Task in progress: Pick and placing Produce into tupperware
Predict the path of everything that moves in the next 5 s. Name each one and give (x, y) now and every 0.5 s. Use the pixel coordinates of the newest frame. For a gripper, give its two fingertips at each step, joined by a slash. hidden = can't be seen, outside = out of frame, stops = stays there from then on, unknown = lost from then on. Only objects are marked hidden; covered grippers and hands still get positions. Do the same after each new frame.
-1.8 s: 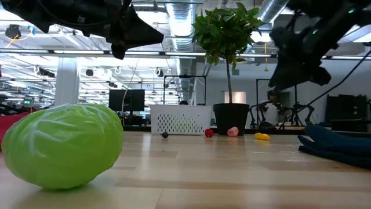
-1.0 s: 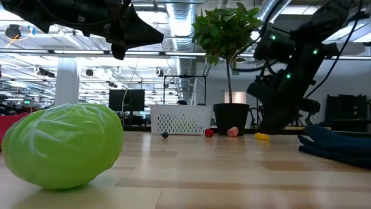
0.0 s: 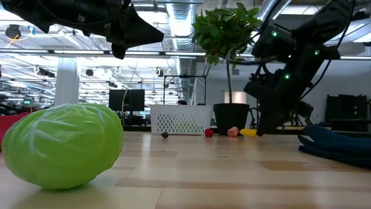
small yellow toy banana: (252, 133) (238, 109) (225, 86) (225, 58) (225, 30) (200, 29) (182, 24) (173, 16) (168, 13) (165, 18) (165, 18)
robot's left gripper: (164, 38)/(164, 37) (163, 39)/(164, 38) (163, 38)/(164, 37) (163, 41)/(163, 39) (165, 18)/(164, 14) (163, 20)/(159, 5) (163, 16)/(158, 0) (164, 18)/(160, 2) (164, 16)/(160, 0) (163, 12)/(161, 3) (164, 13)/(164, 10)
robot's right gripper: (259, 135)/(260, 135) (242, 117)/(243, 118) (234, 90)/(235, 91) (249, 62)/(249, 63) (235, 38)/(236, 40) (205, 27)/(205, 29) (189, 35)/(189, 36) (182, 26)/(182, 27) (175, 20)/(175, 21) (172, 25)/(173, 26) (173, 22)/(175, 26)

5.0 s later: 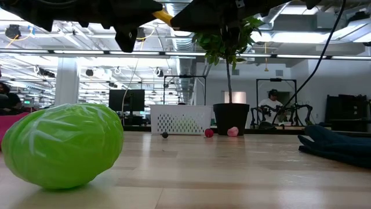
small yellow toy banana: (165, 18) (166, 48) (165, 71) (159, 85) hidden hidden hidden hidden hidden hidden hidden
robot's left gripper: (164, 13)/(164, 10) (165, 41)/(166, 40) (164, 65)/(164, 65) (157, 80)/(158, 79) (170, 103)/(171, 103) (171, 94)/(179, 91) (163, 33)/(167, 24) (128, 20)/(125, 5) (127, 35)/(126, 22) (128, 64)/(130, 56) (143, 103)/(148, 100)
robot's right gripper: (173, 22)/(175, 26) (191, 46)/(195, 58) (201, 35)/(204, 50) (200, 35)/(203, 51) (206, 31)/(208, 49) (205, 44)/(209, 58) (223, 89)/(225, 95) (207, 92)/(213, 97) (194, 91)/(202, 95) (193, 92)/(200, 98) (206, 103)/(212, 108)

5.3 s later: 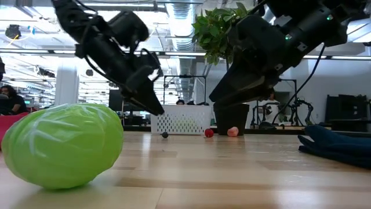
dark toy blueberry: (165, 135) (165, 135) (165, 135) (165, 135) (165, 135) (165, 135) (165, 135) (170, 127) (178, 110) (175, 97) (168, 96)
robot's left gripper: (159, 114)/(163, 113) (160, 120)/(163, 122) (161, 124)/(163, 126) (161, 125)/(163, 126) (166, 130)/(168, 131) (164, 136)/(165, 138) (164, 137)/(165, 138) (169, 133)/(169, 134) (176, 116)/(177, 116) (178, 93)/(179, 93) (168, 98)/(172, 98)
robot's right gripper: (212, 99)/(216, 107) (214, 96)/(218, 105) (213, 94)/(217, 103) (212, 92)/(216, 102) (210, 90)/(215, 100) (211, 90)/(216, 100) (211, 89)/(215, 100) (211, 89)/(215, 100) (212, 88)/(216, 99) stops

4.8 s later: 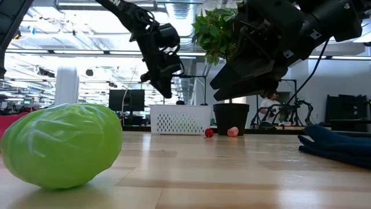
robot's left gripper: (169, 97)/(170, 97) (162, 99)/(168, 99) (175, 57)/(175, 48) (148, 17)/(141, 2) (147, 5)/outside (148, 4)/outside (148, 7)/outside stops
robot's right gripper: (213, 87)/(217, 98) (214, 98)/(220, 104) (219, 104)/(222, 107) (219, 43)/(219, 51) (243, 32)/(240, 43) (249, 64)/(249, 76) (243, 101)/(250, 107) (235, 119)/(244, 120) (227, 125)/(238, 126) (231, 128)/(241, 128) (226, 125)/(237, 127)

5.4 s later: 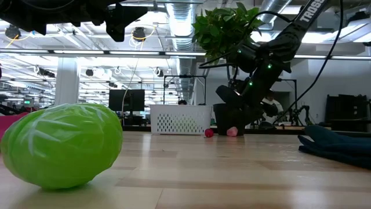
small pink toy fruit: (232, 132) (229, 132) (227, 132) (223, 122) (204, 101) (178, 77) (177, 77) hidden hidden hidden hidden
robot's left gripper: (148, 8)/outside (148, 8)/outside (148, 10)/outside (148, 10)/outside (148, 10)/outside (148, 8)/outside (148, 5)/outside (148, 4)/outside (147, 2)/outside (147, 3)/outside outside
robot's right gripper: (225, 125)/(237, 128) (220, 137)/(232, 139) (224, 136)/(228, 137) (220, 134)/(225, 134) (191, 83)/(196, 85) (171, 77)/(177, 78) (173, 78)/(178, 79) (173, 90)/(178, 91) (167, 100)/(175, 100) (162, 88)/(176, 87) (182, 93)/(191, 88)

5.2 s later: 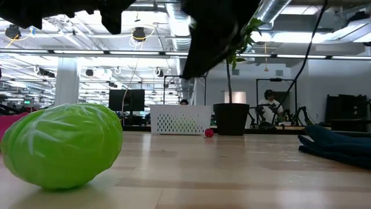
robot's left gripper: outside (142, 10)/outside (142, 18)/outside (124, 20)/outside (77, 53)/(39, 26) (57, 112)/outside (50, 167)/outside (50, 168)/outside (47, 169)/outside (56, 164)/outside (56, 165)/outside
robot's right gripper: (187, 80)/(197, 77) (229, 43)/(231, 56) outside outside/(183, 21) outside/(233, 36) (273, 90)/(254, 106) (224, 93)/(225, 111) (200, 105)/(201, 106) (167, 120)/(167, 120) (125, 200)/(126, 200) (115, 176)/(115, 176)

